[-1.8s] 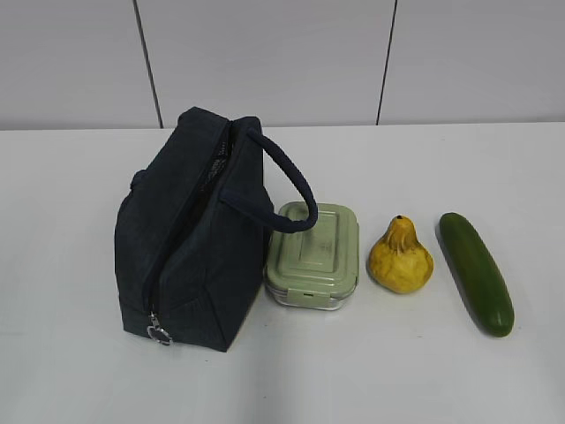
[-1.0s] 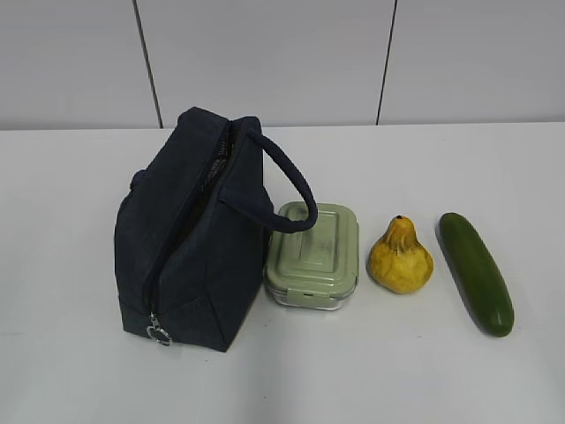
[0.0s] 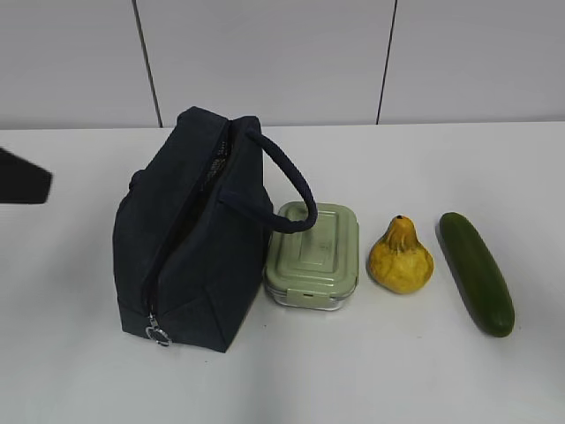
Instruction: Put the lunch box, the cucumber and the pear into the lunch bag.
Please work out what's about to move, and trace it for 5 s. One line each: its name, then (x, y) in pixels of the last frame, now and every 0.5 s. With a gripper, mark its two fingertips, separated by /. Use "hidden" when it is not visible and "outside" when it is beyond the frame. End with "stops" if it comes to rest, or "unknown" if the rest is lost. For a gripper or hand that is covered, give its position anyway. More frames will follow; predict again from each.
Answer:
green cucumber: (477, 274) (477, 274) (477, 274) (477, 274) (478, 275) (478, 276) (444, 162) (223, 90) (199, 119) (214, 166) hidden
robot's left gripper: (21, 186)/(41, 188) (114, 194)/(131, 198) (134, 221)/(148, 223) (145, 227)/(145, 227) (145, 225)/(145, 225) (145, 224)/(145, 224) stops
robot's right gripper: outside (512, 236)/(557, 227) (497, 201)/(540, 197) (473, 207)/(513, 202) (455, 236)/(500, 230) (450, 270)/(484, 266) (421, 168)/(451, 168) (183, 62)/(216, 70) (170, 128)/(199, 120) (178, 153)/(219, 137) (350, 141)/(389, 137)

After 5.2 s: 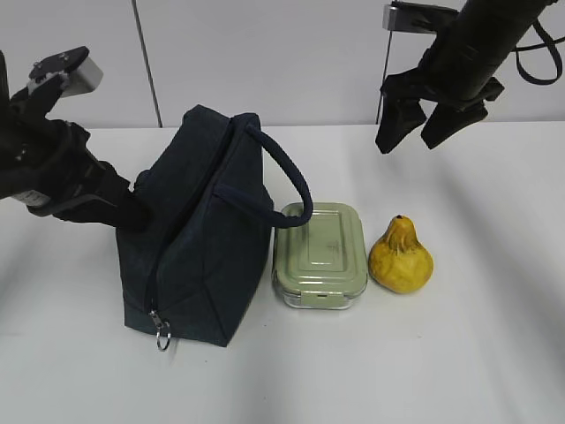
yellow pear: (401, 259) (401, 259) (401, 259) (399, 260) (391, 213) (325, 149) (240, 175) (201, 229) hidden hidden hidden
robot's right gripper: (378, 149)/(417, 145) (383, 199)/(423, 194) (388, 234)/(425, 229) (379, 252)/(414, 248) (391, 233)/(403, 231) (263, 58)/(274, 59) (216, 159)/(226, 154) (223, 188)/(245, 177) (305, 126)/(332, 124) (372, 221)/(395, 236) (356, 226)/(376, 242)

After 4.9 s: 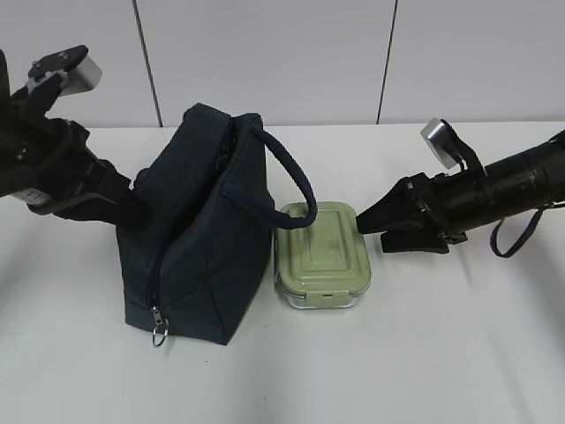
dark blue lunch bag: (200, 227) (200, 227) (200, 227) (200, 227) (200, 227) (200, 227) (209, 226) (221, 226) (204, 231) stops
green-lidded lunch box: (323, 254) (323, 254) (320, 255) (322, 246) (371, 201) (260, 126) (229, 122) (270, 183) (221, 219) (220, 224) (219, 224)
yellow pear: hidden hidden hidden hidden hidden hidden hidden (197, 258) (179, 271) (181, 269) hidden
robot's right gripper: (357, 228)/(377, 244) (353, 231)/(373, 248) (333, 247)/(354, 264) (327, 256)/(341, 267) (384, 200)/(398, 209) (289, 64)/(307, 74) (223, 128)/(246, 129) (284, 178)/(306, 173) (218, 205)/(243, 201) (173, 131)/(209, 130) (244, 140)/(277, 130)

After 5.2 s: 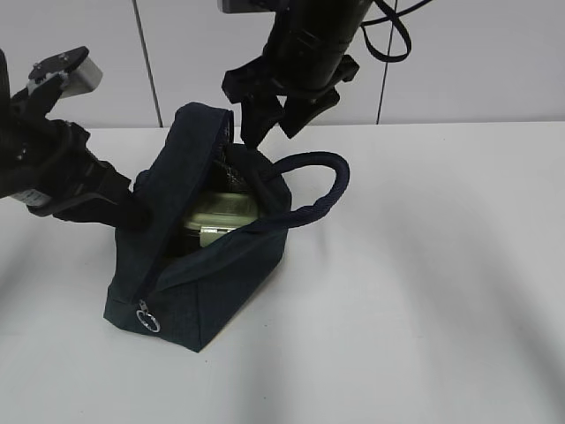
dark blue lunch bag: (203, 231) (203, 231) (203, 231) (223, 223) (253, 210) (279, 200) (283, 211) stops
green-lidded lunch box: (219, 223) (219, 223) (218, 223) hidden hidden (284, 183) hidden hidden hidden hidden hidden
robot's left gripper: (148, 221)/(149, 222) (148, 221)/(148, 221) (148, 220)/(148, 220) (153, 212)/(153, 212) (212, 185)/(212, 185) (228, 180)/(228, 180) (219, 181)/(239, 182) (211, 153)/(231, 154) (176, 114)/(199, 117) (146, 179)/(170, 185) (153, 193)/(171, 198)
robot's right gripper: (245, 143)/(278, 133) (265, 188)/(299, 178) (256, 222)/(288, 214) (258, 194)/(259, 194) (295, 137)/(295, 137) (319, 161)/(319, 161) (289, 154)/(313, 159) (317, 119)/(342, 119) (363, 104)/(382, 99) (369, 222)/(384, 214) (362, 228)/(375, 219)

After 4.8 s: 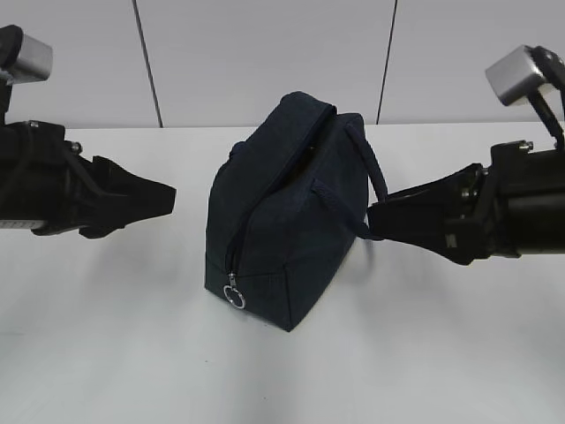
robot's left gripper: (152, 193)/(172, 199) (154, 194)/(170, 198) (154, 194)/(170, 198) (154, 194)/(170, 198) (154, 194)/(170, 198) (156, 187)/(172, 189) stops
robot's right gripper: (365, 225)/(379, 216) (354, 218)/(367, 211) (396, 197)/(415, 182) (347, 307)/(365, 287) (268, 343)/(283, 321) (246, 337)/(262, 319) (239, 329)/(255, 312) (227, 322)/(243, 306) (217, 314)/(233, 299) (223, 314)/(237, 301) (240, 311)/(240, 310)

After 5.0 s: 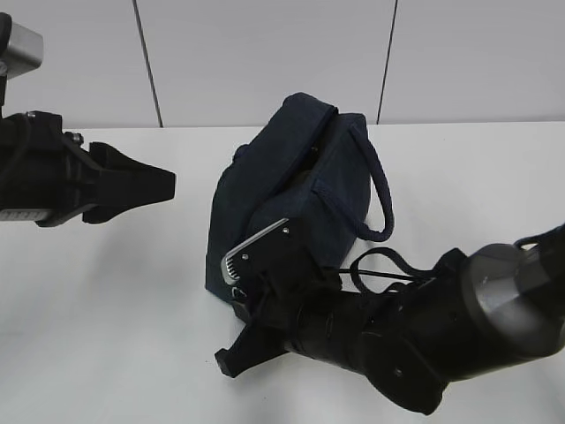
dark blue lunch bag: (288, 212) (288, 211) (285, 211) (281, 211) (276, 210) (278, 212) (281, 214) (279, 223) (277, 237) (278, 253) (279, 262)
robot's left gripper: (157, 184)/(173, 185) (158, 178)/(174, 178) (170, 226)/(185, 232) (184, 234)/(194, 251) (195, 242)/(208, 262) (199, 228)/(218, 250) (225, 257)/(230, 264) (225, 270)/(225, 270) (221, 303)/(221, 304) (216, 332)/(217, 333) (216, 351)/(225, 373)
robot's right gripper: (240, 311)/(240, 310) (244, 280)/(244, 279) (222, 223)/(222, 223) (214, 210)/(215, 210) (216, 214)/(216, 213) (216, 214)/(217, 214) (218, 218)/(219, 218) (214, 204)/(215, 204) (267, 153)/(268, 153) (320, 94)/(320, 94) (320, 106)/(320, 106)

